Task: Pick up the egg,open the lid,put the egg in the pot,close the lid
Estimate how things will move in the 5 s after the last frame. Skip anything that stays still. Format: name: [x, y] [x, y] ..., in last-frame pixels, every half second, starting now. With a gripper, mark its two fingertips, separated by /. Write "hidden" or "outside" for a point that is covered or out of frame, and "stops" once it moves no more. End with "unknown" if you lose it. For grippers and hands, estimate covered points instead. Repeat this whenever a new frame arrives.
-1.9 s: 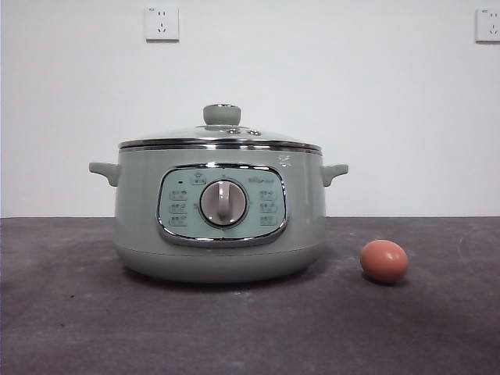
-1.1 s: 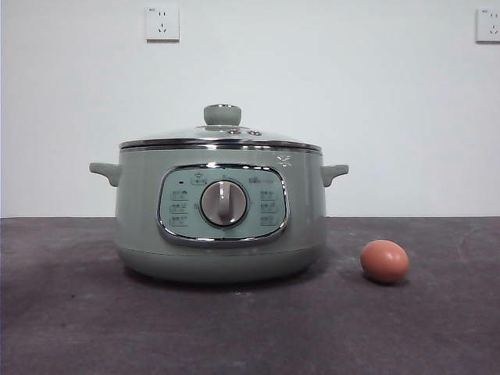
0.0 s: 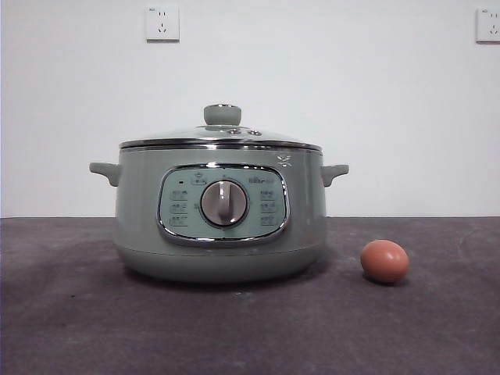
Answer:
brown egg: [384, 261] [384, 261] [384, 261] [389, 262] [409, 178] [459, 36] [474, 5] [472, 3] [471, 3] [455, 14] [352, 52]
glass lid with green knob: [220, 132] [220, 132] [220, 132] [220, 132] [220, 132] [220, 132] [220, 132] [220, 132] [219, 132] [213, 110] hidden
left gripper: outside outside outside outside outside [145, 45]/[193, 6] [188, 107]/[237, 82] [194, 127]/[247, 116] [201, 123]/[241, 117] [199, 92]/[233, 88] outside
right gripper: outside [382, 164]/[456, 187] [359, 244]/[426, 250] [365, 261]/[413, 258] [386, 178]/[430, 172] outside outside outside outside [420, 13]/[471, 20] [332, 43]/[374, 53]

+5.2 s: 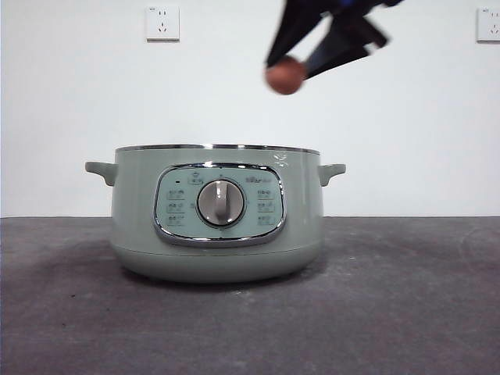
glass lid with green knob: hidden hidden hidden hidden [179, 35] [205, 99] [212, 120] [212, 123] [212, 123] [220, 128] [220, 131]
left gripper: outside outside outside outside outside [195, 72]/[230, 72] [202, 97]/[237, 96] [202, 101]/[237, 101] [202, 102]/[237, 101] [209, 111]/[243, 108] [208, 116]/[242, 113]
right gripper: [268, 65]/[302, 77] [212, 182]/[247, 189] [202, 198]/[252, 205] outside outside outside outside outside outside outside outside

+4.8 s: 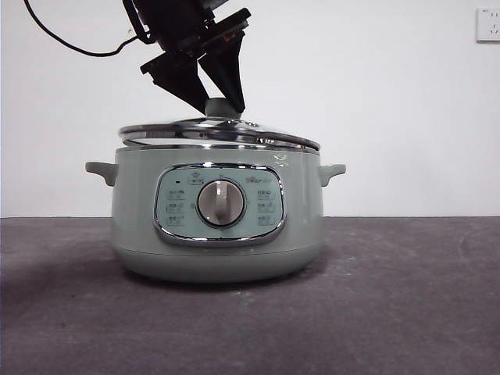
left gripper: [209, 113]/[242, 111] [207, 120]/[242, 117] [198, 116]/[245, 105] [183, 84]/[237, 61] outside outside outside outside outside outside outside

